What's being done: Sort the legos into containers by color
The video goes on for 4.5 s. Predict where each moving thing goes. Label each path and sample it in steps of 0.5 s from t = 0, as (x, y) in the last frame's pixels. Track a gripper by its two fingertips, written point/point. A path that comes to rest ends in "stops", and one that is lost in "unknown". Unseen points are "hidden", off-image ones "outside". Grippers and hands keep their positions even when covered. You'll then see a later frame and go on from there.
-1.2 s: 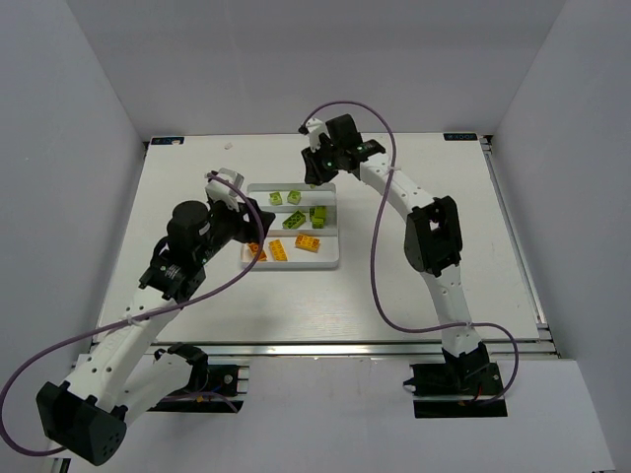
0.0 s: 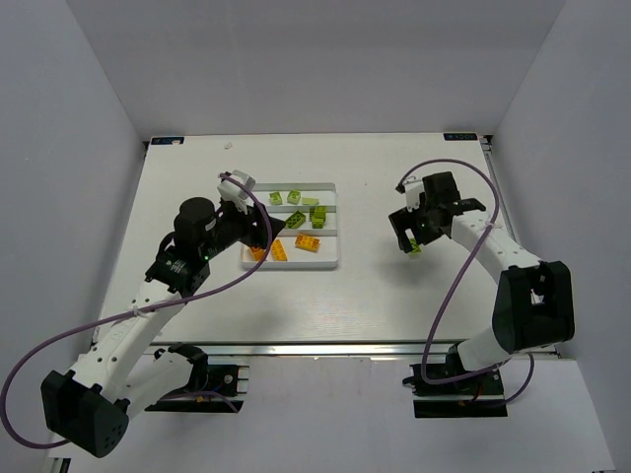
lime green lego brick: (414, 246) hidden hidden (324, 168) (322, 192) stops
robot's left gripper: (266, 212)/(285, 222) (264, 210)/(284, 221) (264, 210)/(283, 220) (260, 209)/(280, 219) (259, 210)/(279, 218) (257, 209)/(278, 218) (256, 214)/(271, 219) (249, 214)/(276, 225) stops
robot's right gripper: (401, 246)/(426, 233) (407, 254)/(420, 250) (387, 227)/(395, 223) (315, 174)/(322, 169) (318, 196)/(326, 191) (316, 198)/(332, 187) (344, 213)/(366, 197) (373, 244)/(397, 226) (382, 255)/(407, 237) (389, 247)/(416, 232)

